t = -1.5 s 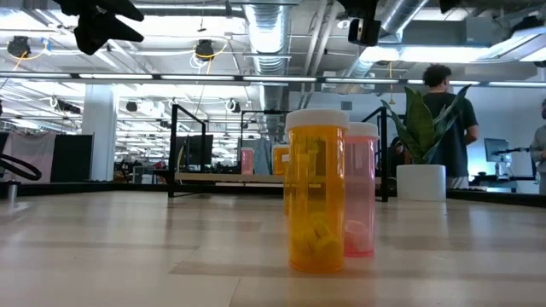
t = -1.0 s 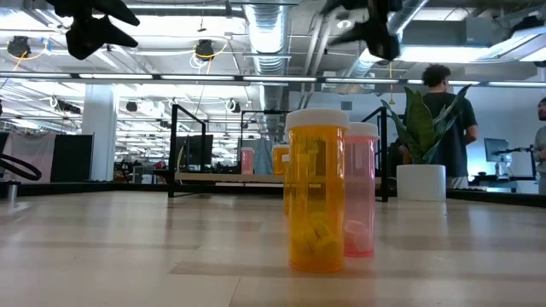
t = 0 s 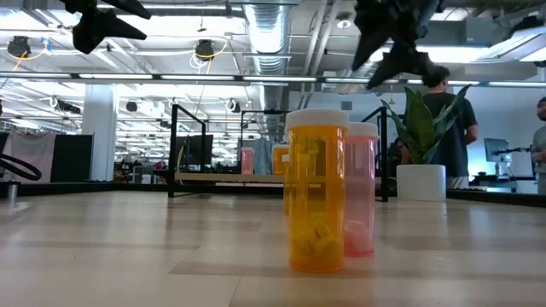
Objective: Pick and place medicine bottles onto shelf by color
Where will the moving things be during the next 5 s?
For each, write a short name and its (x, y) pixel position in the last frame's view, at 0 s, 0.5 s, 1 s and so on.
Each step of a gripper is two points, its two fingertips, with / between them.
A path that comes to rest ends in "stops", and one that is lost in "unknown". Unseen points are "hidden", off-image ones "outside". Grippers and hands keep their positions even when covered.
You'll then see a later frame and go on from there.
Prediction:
robot's left gripper: (147, 38)/(151, 21) (147, 41)/(154, 26) (147, 41)/(153, 27) (146, 42)/(153, 28) (146, 42)/(152, 28) (146, 42)/(152, 28) (146, 42)/(152, 29) (143, 43)/(152, 31) stops
robot's right gripper: (351, 73)/(367, 92) (308, 112)/(325, 129) (284, 136)/(303, 151) (282, 154)/(301, 165) (284, 170)/(302, 178) (283, 170)/(293, 175) (288, 140)/(298, 148) (310, 123)/(319, 129) (311, 140)/(320, 144) (305, 140)/(315, 143) (303, 135)/(311, 138)

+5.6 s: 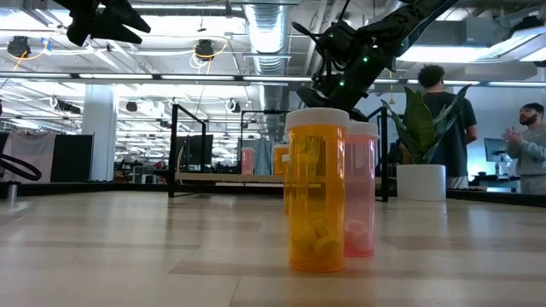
small orange pill bottle: (311, 150) (311, 150) (311, 151) (311, 157) stops
robot's right gripper: (306, 137)/(315, 140) (304, 136)/(314, 138) (306, 136)/(316, 140) (299, 151)/(310, 154) (302, 151)/(312, 154) (304, 154)/(315, 157) (304, 144)/(314, 147) (310, 146)/(320, 148) (307, 156)/(317, 158) stops

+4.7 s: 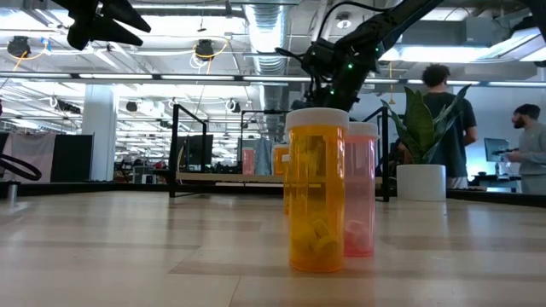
robot's right gripper: (307, 151)/(316, 153) (308, 155)/(319, 157) (306, 153)/(316, 155) (304, 152)/(314, 154) (303, 151)/(313, 152) (303, 152)/(312, 153) (303, 152)/(311, 152) (301, 150)/(308, 150) (301, 151)/(309, 151) (307, 162)/(315, 161) (301, 156)/(309, 156)

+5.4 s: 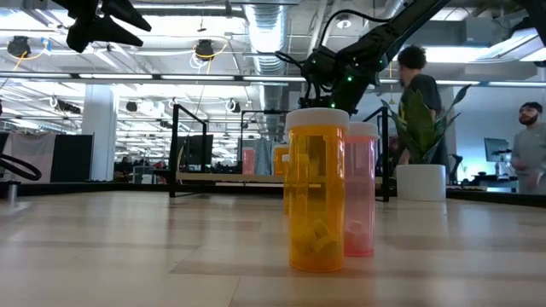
robot's left gripper: (144, 44)/(151, 32) (144, 44)/(151, 32) (144, 44)/(151, 32) (144, 45)/(151, 33) (144, 45)/(151, 32) (147, 49)/(154, 35) (153, 62)/(161, 46) (154, 60)/(162, 42) (151, 53)/(157, 34) stops
robot's right gripper: (305, 160)/(313, 160) (304, 159)/(313, 159) (303, 157)/(314, 157) (309, 136)/(323, 137) (356, 119)/(367, 124) (359, 107)/(361, 111) (482, 127)/(471, 142) (284, 24)/(298, 79) (274, 68)/(289, 105) (278, 82)/(292, 115) (278, 128)/(289, 147)

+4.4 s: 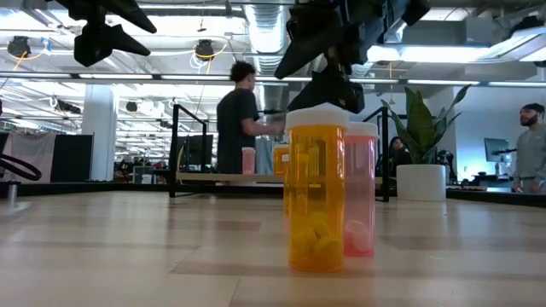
robot's left gripper: (150, 53)/(156, 34) (150, 54)/(155, 35) (145, 59)/(151, 41) (141, 64)/(147, 46) (140, 63)/(146, 46) (139, 65)/(145, 47) stops
robot's right gripper: (276, 79)/(290, 113) (278, 122)/(291, 147) (271, 132)/(279, 141) (272, 138)/(282, 148) (280, 160)/(291, 165) (281, 160)/(290, 165) (279, 192)/(291, 194) (286, 204)/(297, 203) (296, 181)/(305, 184) (302, 183)/(307, 185) (300, 134)/(305, 138)

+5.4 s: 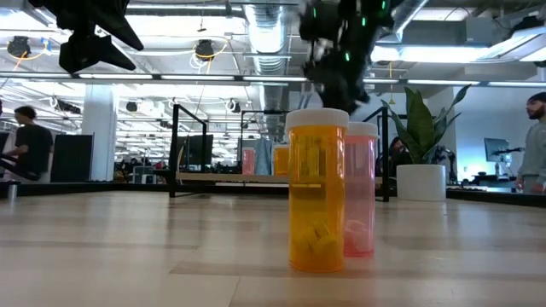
robot's right gripper: (322, 133)/(328, 134) (327, 141)/(336, 142) (327, 140)/(336, 141) (325, 141)/(328, 140) (333, 154)/(333, 153) (330, 153)/(330, 152) (335, 155)/(334, 154) (337, 155)/(336, 154) stops

